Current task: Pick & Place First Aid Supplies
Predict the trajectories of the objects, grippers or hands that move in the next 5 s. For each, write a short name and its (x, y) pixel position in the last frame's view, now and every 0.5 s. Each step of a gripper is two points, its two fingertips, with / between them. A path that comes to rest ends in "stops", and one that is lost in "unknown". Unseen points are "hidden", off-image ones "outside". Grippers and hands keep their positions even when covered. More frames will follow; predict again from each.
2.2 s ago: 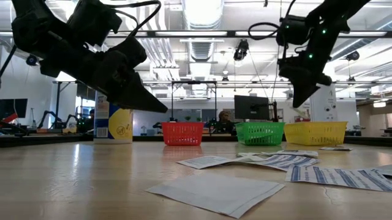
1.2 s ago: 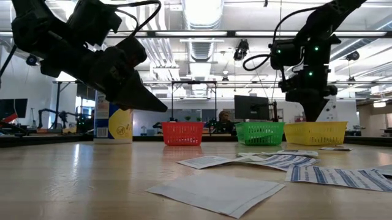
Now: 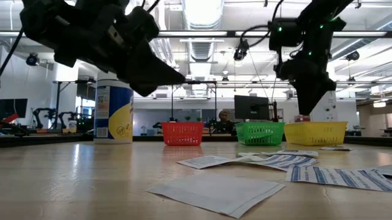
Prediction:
white and blue wipe packet: (298, 153) (298, 153) (298, 153) (298, 153) (288, 153) (263, 152) (235, 152) (228, 150) stops
white packet with dark print: (279, 153) (279, 153) (279, 153) (279, 153) (271, 153) (250, 153) (226, 152) (219, 152) stops
small white wrapped bandage: (251, 154) (251, 154) (251, 154) (251, 154) (245, 154) (226, 153) (202, 151) (197, 151) stops
robot's left gripper: (181, 77)/(181, 77) (212, 97)/(212, 97) (219, 114)/(219, 114) (204, 131)/(204, 131) (198, 134)/(198, 134) (197, 134)/(197, 134) (197, 135)/(197, 135) (210, 127)/(210, 127) (211, 140)/(211, 140) (210, 149)/(210, 149) (209, 150)/(209, 150)
robot's right gripper: (303, 115)/(306, 116) (299, 105)/(301, 106) (291, 88)/(292, 91) (289, 113)/(290, 116) (297, 153)/(298, 153) (265, 152)/(267, 153) (235, 153)/(237, 154) (223, 123)/(225, 126) (247, 121)/(249, 122) (254, 121)/(256, 123) (252, 125)/(256, 128)

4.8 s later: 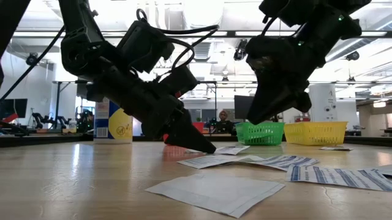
robot's right gripper: (250, 121)/(253, 123) (268, 134)/(274, 138) (250, 137)/(257, 142) (247, 146)/(255, 150) (240, 141)/(248, 146) (240, 142)/(248, 147) (235, 147)/(243, 152) (232, 138)/(238, 143) (230, 136)/(236, 141) (231, 123)/(235, 128) (239, 143)/(244, 147)

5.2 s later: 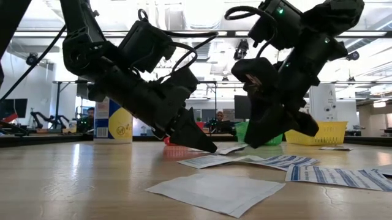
robot's left gripper: (212, 147)/(212, 147) (212, 147)/(212, 147) (212, 148)/(212, 148) (213, 146)/(213, 146) (213, 145)/(213, 145) (214, 144)/(214, 144) (216, 141)/(216, 141) (212, 139)/(212, 139) (213, 135)/(213, 135) (213, 147)/(213, 147) (220, 137)/(220, 137)
robot's right gripper: (246, 144)/(251, 148) (242, 143)/(246, 147) (240, 141)/(245, 145) (239, 144)/(244, 148) (246, 149)/(250, 152) (243, 147)/(245, 149) (244, 148)/(244, 148) (245, 134)/(245, 134) (251, 136)/(251, 136) (254, 146)/(254, 146) (254, 146)/(254, 146)

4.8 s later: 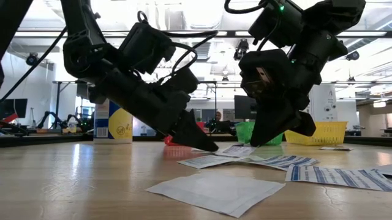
white and blue wipe packet: (236, 151) (236, 151) (241, 152) (248, 147) (255, 115) (258, 85) (252, 80) (246, 82) (249, 88) (257, 105) (259, 120)
robot's left gripper: (213, 146)/(213, 146) (219, 141)/(219, 141) (217, 149)/(217, 149) (214, 152)/(214, 152) (212, 144)/(212, 144) (213, 124)/(213, 124) (185, 89)/(185, 89) (147, 74)/(147, 73) stops
robot's right gripper: (254, 146)/(254, 146) (254, 146)/(254, 146) (255, 146)/(255, 146) (261, 139)/(261, 139) (272, 106)/(272, 106) (272, 79)/(272, 79) (265, 72)/(265, 72) (257, 79)/(257, 79) (257, 81)/(257, 81) (269, 106)/(269, 106) (265, 117)/(265, 117)

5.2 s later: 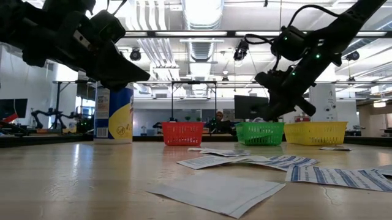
white and blue wipe packet: (258, 124) (258, 133) hidden hidden hidden hidden hidden hidden hidden hidden hidden
robot's left gripper: (147, 75)/(147, 75) (147, 75)/(147, 75) (147, 75)/(147, 75) (150, 73)/(150, 73) (170, 99)/(170, 99) (189, 126)/(189, 126) (193, 134)/(193, 134) (195, 146)/(195, 146) (188, 154)/(188, 154) (188, 146)/(188, 146) (191, 135)/(191, 135)
robot's right gripper: (265, 120)/(265, 120) (263, 123)/(264, 123) (250, 108)/(256, 111) (246, 100)/(249, 103) (248, 88)/(251, 91) (244, 74)/(246, 78) (244, 76)/(246, 79) (244, 75)/(246, 79) (243, 75)/(245, 78) (237, 110)/(239, 113) (227, 120)/(229, 122)

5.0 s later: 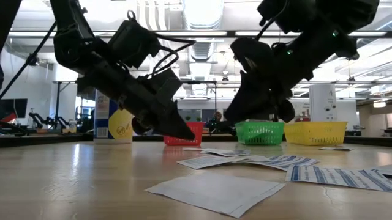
small white wrapped bandage: (195, 149) (195, 149) (195, 149) (195, 149) (195, 148) (195, 145) (194, 144) (193, 145) (192, 145) (190, 145) (191, 137)
robot's left gripper: (191, 135)/(191, 135) (190, 130)/(190, 130) (184, 139)/(184, 139) (183, 141)/(183, 141) (179, 145)/(179, 145) (178, 145)/(178, 145) (178, 146)/(178, 146) (178, 146)/(178, 146) (178, 146)/(178, 146) (182, 132)/(182, 132) (177, 111)/(177, 111)
robot's right gripper: (227, 120)/(229, 122) (217, 114)/(221, 117) (214, 111)/(217, 113) (213, 111)/(216, 114) (209, 130)/(212, 131) (205, 131)/(213, 136) (199, 141)/(207, 147) (198, 142)/(202, 145) (199, 143)/(199, 143) (199, 143)/(199, 143) (198, 127)/(198, 127)

